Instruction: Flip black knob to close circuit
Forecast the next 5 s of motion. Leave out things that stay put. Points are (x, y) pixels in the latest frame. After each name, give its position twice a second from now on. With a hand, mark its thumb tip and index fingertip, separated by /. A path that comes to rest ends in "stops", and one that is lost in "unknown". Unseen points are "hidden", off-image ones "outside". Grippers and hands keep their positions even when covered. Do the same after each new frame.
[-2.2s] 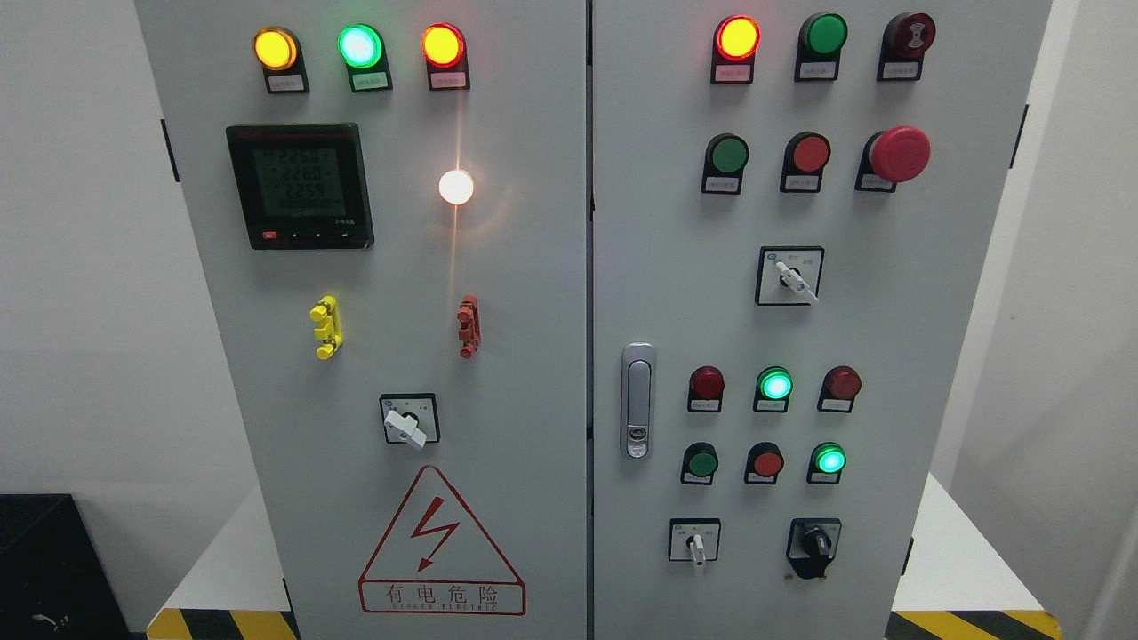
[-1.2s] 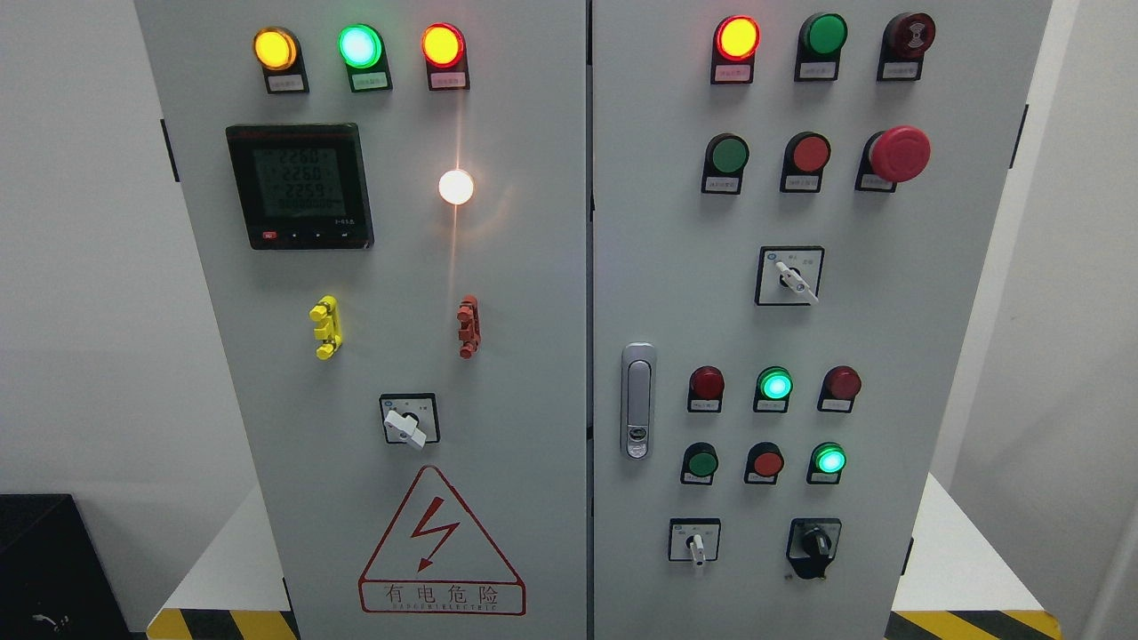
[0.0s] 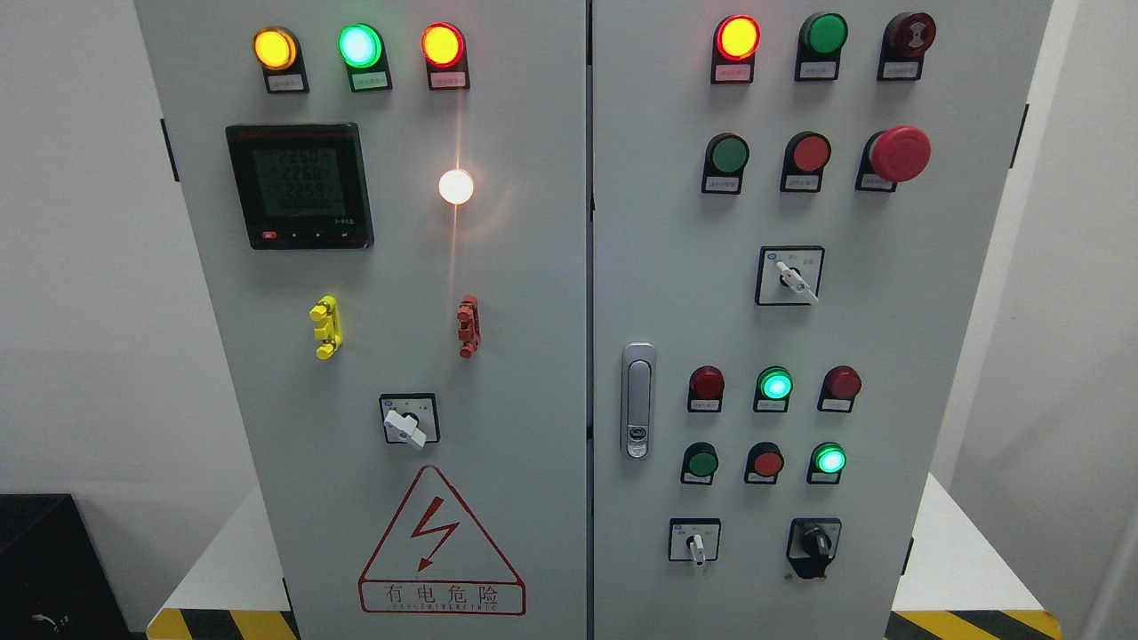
grey robot hand: outside outside outside outside outside outside outside outside (777, 608)/(848, 601) (773, 591)/(844, 585) (776, 580)/(846, 574)

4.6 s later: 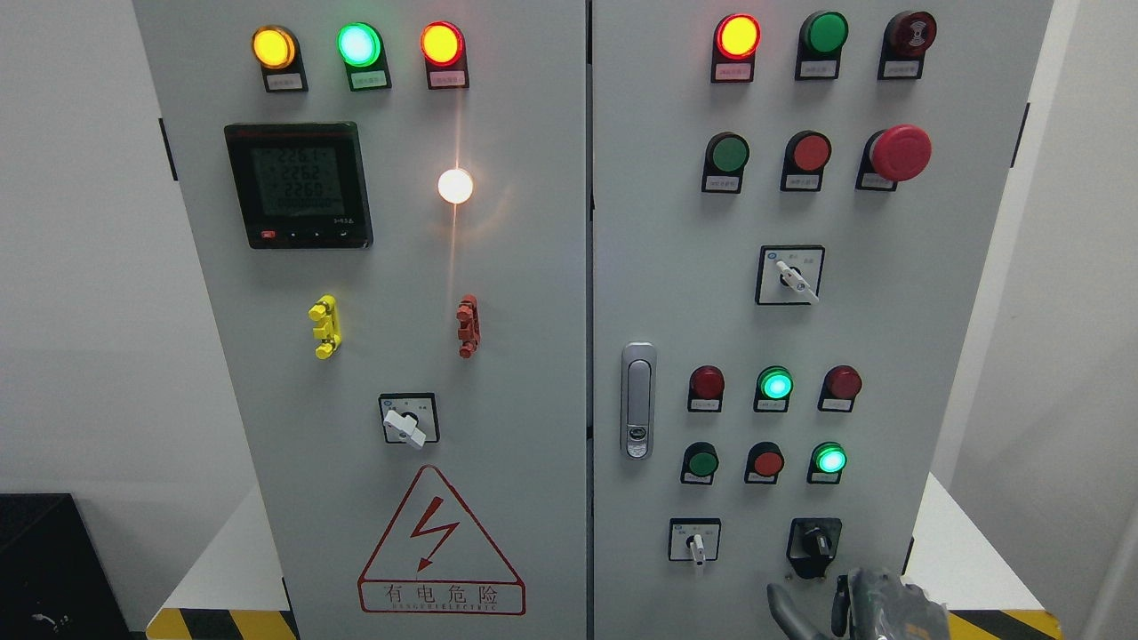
grey robot hand: (772, 587)/(843, 581) (777, 578)/(846, 572) (790, 569)/(859, 566) (797, 566)/(867, 564) (801, 567)/(873, 565) (806, 567)/(879, 564) (812, 568)/(885, 563) (817, 569)/(890, 563) stops

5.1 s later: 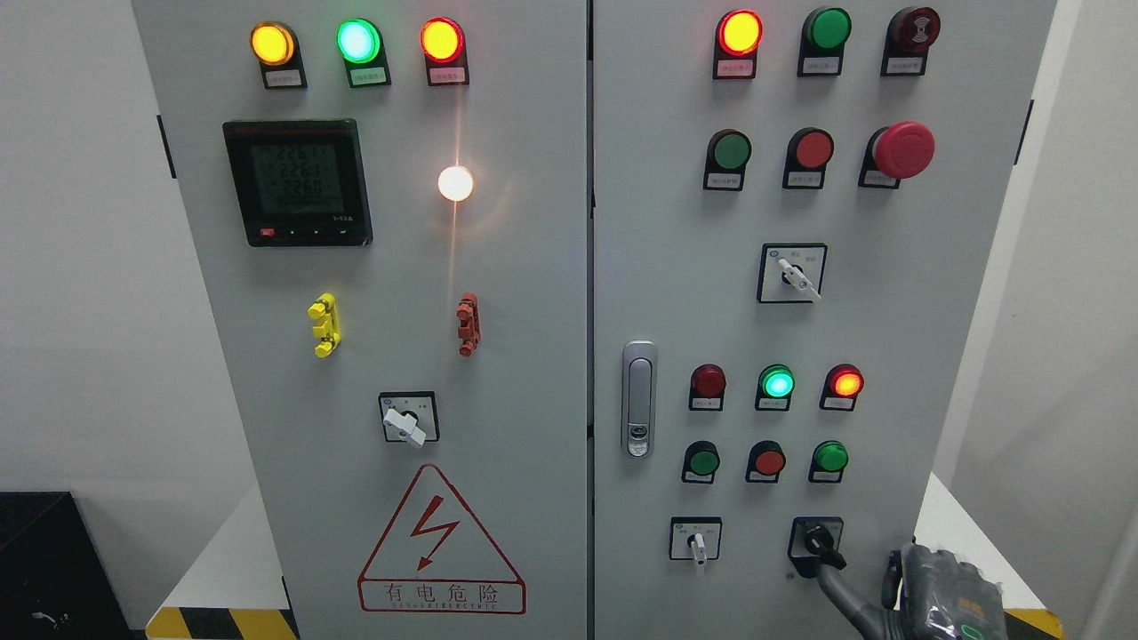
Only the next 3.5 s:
grey robot hand: (823, 569)/(896, 558) (816, 569)/(888, 562) (808, 569)/(880, 566) (795, 574)/(868, 571) (789, 603)/(862, 597) outside (841, 633)/(881, 635) (841, 631)/(871, 617)

